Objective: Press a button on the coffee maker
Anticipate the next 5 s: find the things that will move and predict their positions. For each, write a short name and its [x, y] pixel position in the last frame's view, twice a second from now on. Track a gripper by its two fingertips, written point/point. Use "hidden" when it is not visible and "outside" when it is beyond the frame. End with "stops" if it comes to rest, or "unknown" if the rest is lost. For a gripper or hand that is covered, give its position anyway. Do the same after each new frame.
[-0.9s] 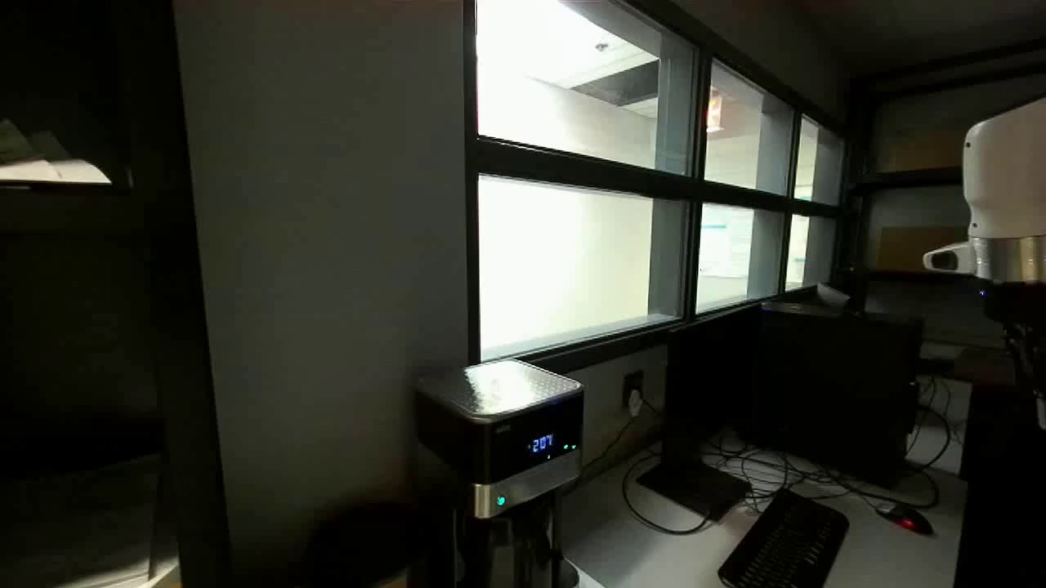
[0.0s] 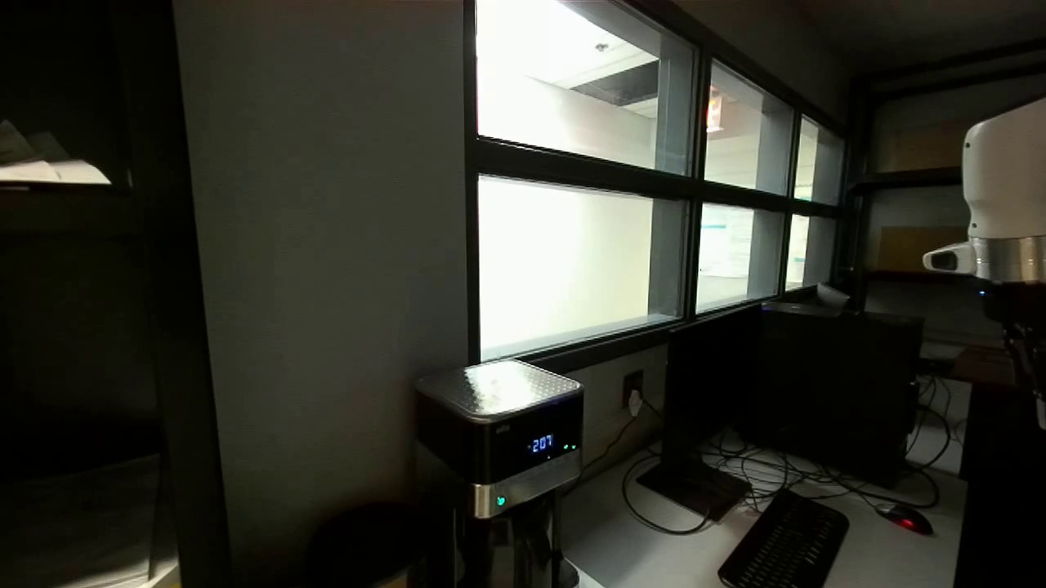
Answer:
gripper: [1026, 387]/outside [971, 370]/[991, 407] [853, 362]/[869, 394] [758, 405]/[764, 419] [688, 431]/[688, 432] [630, 443]/[631, 444] [599, 453]/[600, 453] [580, 456]/[580, 457] [576, 457]/[576, 458] [575, 458]/[575, 459] [572, 471]/[572, 472]

